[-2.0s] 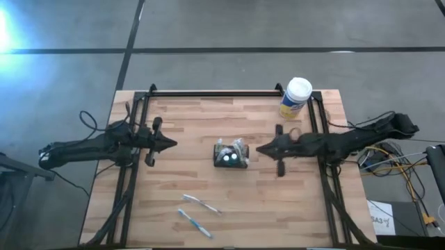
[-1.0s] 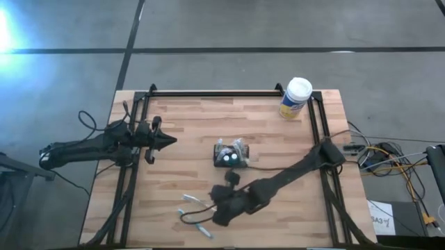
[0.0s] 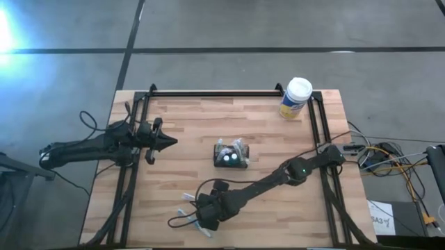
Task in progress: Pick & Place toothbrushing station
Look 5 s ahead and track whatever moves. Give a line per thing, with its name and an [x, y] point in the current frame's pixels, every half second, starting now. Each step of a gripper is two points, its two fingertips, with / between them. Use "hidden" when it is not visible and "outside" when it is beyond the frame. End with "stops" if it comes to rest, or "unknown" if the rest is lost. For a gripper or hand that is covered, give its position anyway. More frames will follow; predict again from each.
white toothbrush: [202, 203] [197, 199] [193, 195] [220, 182] [230, 167] [227, 159] [221, 154] [214, 152] [205, 151] [196, 150] [177, 147]
robot's left gripper: [179, 142]/[179, 142] [179, 142]/[179, 142] [180, 142]/[179, 143] [180, 142]/[180, 143] [182, 140]/[182, 141] [194, 144]/[194, 148] [202, 140]/[198, 154] [216, 140]/[212, 154] [220, 147]/[218, 153] [209, 150]/[208, 152] [181, 146]/[180, 147]
robot's right gripper: [208, 207]/[211, 199] [210, 203]/[210, 202] [205, 192]/[205, 192] [231, 178]/[231, 177] [235, 172]/[235, 171] [227, 161]/[227, 160] [222, 154]/[222, 154] [221, 151]/[221, 151] [221, 150]/[221, 150] [224, 151]/[224, 147] [247, 151]/[247, 148]

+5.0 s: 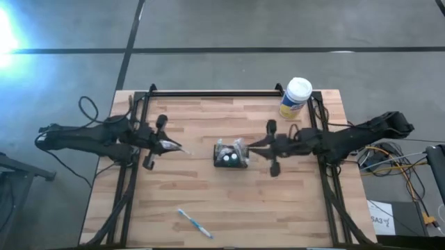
white toothbrush: [177, 147] [165, 151] [168, 153] [168, 151] [207, 156] [218, 153] [221, 154] stops
robot's left gripper: [181, 146]/[180, 147] [171, 151]/[171, 152] [173, 153]/[172, 155] [176, 152]/[175, 154] [208, 154]/[207, 155] [217, 150]/[216, 151] [221, 152]/[220, 154] [223, 156]/[222, 157] [222, 152]/[221, 157] [220, 147]/[218, 159] [183, 139]/[181, 149]
robot's right gripper: [247, 151]/[247, 148] [269, 152]/[269, 152] stops

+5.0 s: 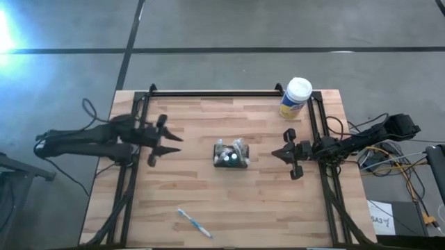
blue and white toothbrush: [195, 223] [195, 223] [195, 223] [195, 223] [195, 223] [195, 223] [195, 221] [196, 219] [196, 217] [193, 209] [191, 202]
robot's left gripper: [183, 139]/[181, 149] [176, 148]/[176, 148] [177, 147]/[177, 148] [177, 145]/[177, 145] [177, 145]/[177, 145] [176, 145]/[175, 145] [174, 148]/[174, 148] [174, 147]/[174, 148] [174, 147]/[174, 148] [175, 146]/[174, 146] [174, 140]/[174, 141]
robot's right gripper: [271, 153]/[271, 153] [271, 153]/[271, 153] [271, 148]/[271, 148] [247, 162]/[247, 162] [212, 203]/[212, 203] [191, 226]/[191, 225] [193, 230]/[197, 222] [195, 227]/[199, 218] [207, 212]/[212, 204] [213, 203]/[213, 197] [207, 190]/[207, 190]

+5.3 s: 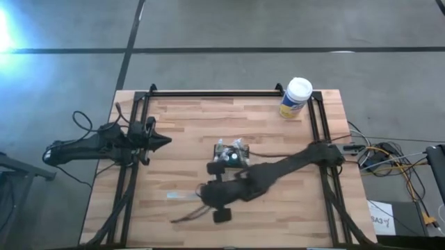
blue and white toothbrush: [189, 197] [219, 193] [236, 189] [234, 183] [232, 178] [229, 175] [227, 171] [227, 168] [228, 166] [231, 165] [233, 164]
robot's left gripper: [174, 141]/[174, 141] [174, 142]/[174, 142] [175, 142]/[175, 143] [180, 147]/[180, 148] [190, 152]/[189, 154] [201, 153]/[197, 164] [215, 156]/[212, 168] [224, 158]/[223, 170] [227, 158]/[227, 165] [227, 162]/[227, 163] [221, 164]/[221, 165]
robot's right gripper: [203, 193]/[203, 193] [223, 196]/[223, 195] [241, 190]/[241, 190] [239, 191]/[239, 191] [231, 179]/[231, 178] [228, 176]/[228, 175] [227, 172]/[227, 171] [228, 167]/[228, 166] [228, 165]/[229, 164] [228, 166]/[228, 165] [234, 176]/[236, 168]

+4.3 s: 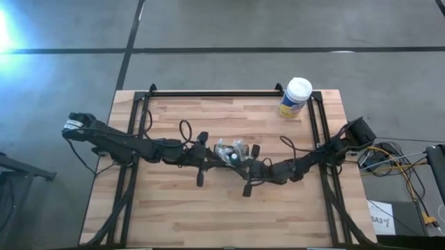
blue and white toothbrush: [229, 165] [232, 164] [235, 164] [238, 162] [241, 158] [244, 154] [245, 156] stops
robot's left gripper: [227, 160]/[227, 162] [225, 164]/[225, 165] [228, 173]/[227, 174] [247, 159]/[247, 160] [247, 153]/[247, 154] [250, 156]/[250, 157] [245, 157]/[245, 158] [244, 156]/[244, 161] [242, 153]/[242, 166] [201, 150]/[199, 161] [172, 142]/[172, 142]
robot's right gripper: [229, 165]/[229, 164] [229, 174]/[230, 167] [246, 189]/[246, 185] [252, 197]/[252, 197] [252, 196]/[252, 196] [252, 196]/[252, 196] [251, 196]/[251, 196] [251, 194]/[251, 194] [251, 194]/[251, 194] [250, 200]/[250, 200] [241, 169]/[241, 169]

